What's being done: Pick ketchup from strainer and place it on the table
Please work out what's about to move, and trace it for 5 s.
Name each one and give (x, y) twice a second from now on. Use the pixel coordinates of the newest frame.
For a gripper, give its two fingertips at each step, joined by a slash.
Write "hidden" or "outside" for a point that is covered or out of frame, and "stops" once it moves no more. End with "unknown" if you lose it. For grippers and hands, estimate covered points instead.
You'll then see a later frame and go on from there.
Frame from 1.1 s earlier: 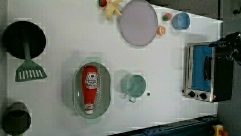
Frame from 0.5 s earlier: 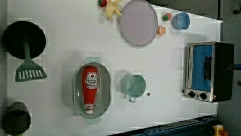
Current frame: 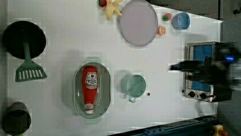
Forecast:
red ketchup bottle: (90, 88) (90, 88) (90, 88) (90, 88) (90, 88) (88, 89) (98, 93) (113, 95) (146, 77) (184, 58) (194, 60)
robot gripper: (169, 68)/(187, 78) (118, 85)/(138, 90) (91, 96)/(109, 100) (85, 94)/(101, 94) (84, 88)/(99, 89) (82, 87)/(95, 87) (90, 89)/(104, 90) (104, 90)/(119, 91) (138, 72)/(154, 72) (176, 53)/(191, 52) (189, 54)/(202, 54)

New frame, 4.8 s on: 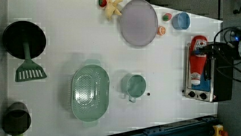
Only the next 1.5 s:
red ketchup bottle: (198, 59) (189, 63) (168, 68) (156, 76)
robot gripper: (191, 53)/(205, 51) (184, 57)/(196, 57) (163, 63)/(174, 63) (152, 71)/(162, 71)

